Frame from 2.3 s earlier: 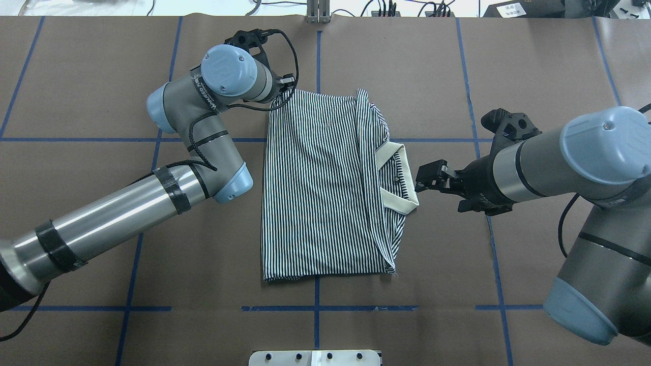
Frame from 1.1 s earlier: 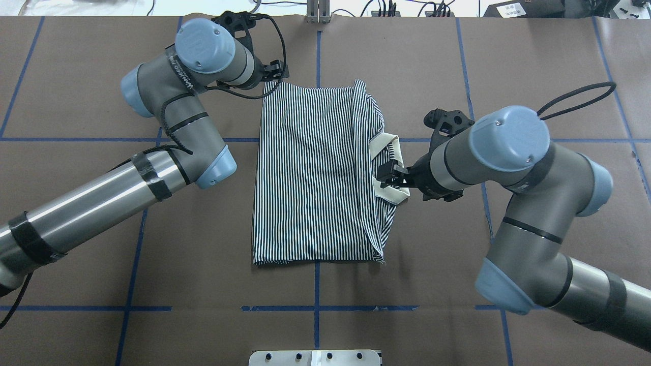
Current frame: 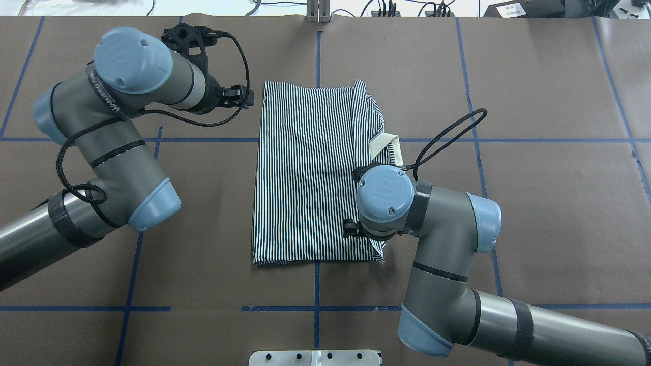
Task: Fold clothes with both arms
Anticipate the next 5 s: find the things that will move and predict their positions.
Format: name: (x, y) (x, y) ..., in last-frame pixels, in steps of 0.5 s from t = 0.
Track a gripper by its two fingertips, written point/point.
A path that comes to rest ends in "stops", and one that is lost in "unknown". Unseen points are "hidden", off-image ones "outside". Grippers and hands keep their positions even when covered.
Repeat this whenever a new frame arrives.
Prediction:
robot's left gripper: (207, 108)/(246, 105) (208, 109)/(247, 106) (210, 109)/(250, 107) (212, 108)/(252, 106) (213, 108)/(252, 105) (212, 108)/(251, 106) (212, 110)/(251, 107) (213, 109)/(253, 107) (213, 109)/(253, 107) (200, 112)/(239, 110) (195, 115)/(235, 112)
robot's right gripper: (361, 239)/(399, 235) (368, 242)/(405, 236) (380, 235)/(418, 229) (409, 229)/(447, 222) (382, 206)/(420, 198) (362, 198)/(399, 188) (370, 199)/(406, 189) (411, 185)/(447, 174) (407, 162)/(444, 151) (353, 135)/(388, 125) (355, 140)/(388, 130)

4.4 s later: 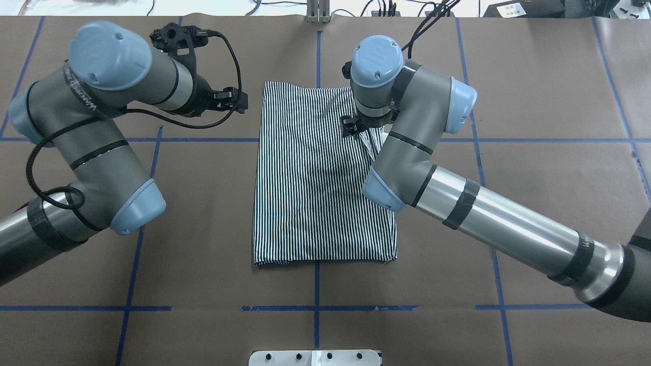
robot's left gripper: (202, 112)/(242, 109) (195, 115)/(235, 112) (196, 115)/(236, 112) (197, 115)/(237, 112) (205, 138)/(245, 129) (243, 239)/(279, 219) (247, 259)/(280, 236) (248, 255)/(278, 234) (258, 250)/(272, 240) (266, 245)/(266, 245) (262, 239)/(263, 239)
robot's right gripper: (359, 137)/(394, 127) (353, 140)/(386, 130) (371, 134)/(403, 122) (407, 114)/(439, 99) (391, 115)/(425, 104) (397, 130)/(434, 125) (395, 137)/(432, 133) (394, 137)/(431, 134) (393, 136)/(431, 134) (392, 137)/(431, 135) (367, 160)/(406, 169)

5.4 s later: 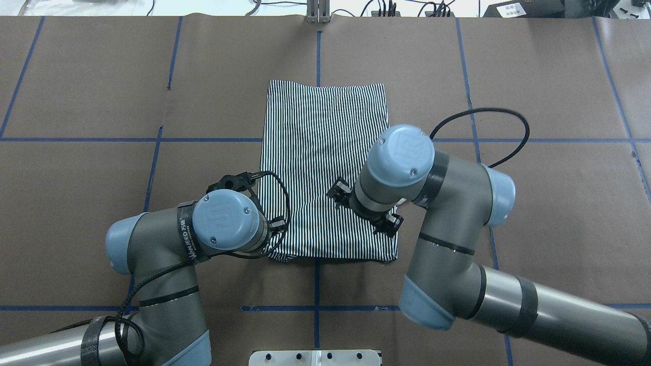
striped shirt with white collar: (329, 173) (329, 173) (329, 173) (329, 173) (329, 173) (329, 173) (329, 173) (327, 180) (324, 189) (321, 209) (319, 211)
robot's left gripper: (262, 238)/(263, 238) (265, 238)/(265, 238) (267, 238)/(268, 238) (267, 238)/(268, 238) (267, 238)/(267, 238) (266, 238)/(267, 237) (268, 238)/(268, 237) (269, 239)/(269, 239) (266, 265)/(267, 265) (254, 295)/(254, 295) (262, 263)/(262, 263)
robot's right gripper: (341, 205)/(376, 227) (348, 228)/(378, 253) (359, 231)/(389, 256) (357, 229)/(386, 254) (358, 232)/(380, 251) (363, 238)/(371, 245) (365, 237)/(369, 240) (362, 236)/(365, 238) (358, 248)/(360, 251) (355, 281)/(358, 283) (358, 255)/(361, 257)

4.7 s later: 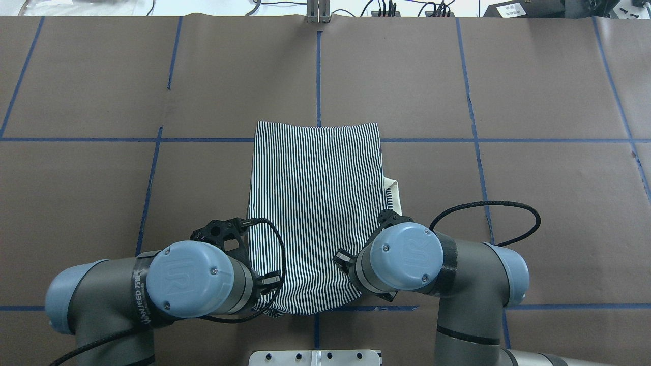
striped shirt with white collar: (319, 217) (319, 206) (319, 190) (320, 180) (320, 171) (320, 163) stops
robot's left gripper: (257, 291)/(257, 291) (261, 243)/(262, 243) (261, 225)/(262, 225) (258, 182)/(259, 182) (234, 106)/(247, 99) (214, 98)/(247, 82) (154, 73)/(192, 62) (25, 27)/(72, 30) outside outside outside
robot's right gripper: (354, 277)/(357, 279) (360, 241)/(363, 243) (355, 224)/(357, 226) (349, 168)/(352, 170) (350, 106)/(364, 118) (358, 82)/(387, 100) (410, 62)/(446, 73) (566, 65)/(605, 64) outside outside outside

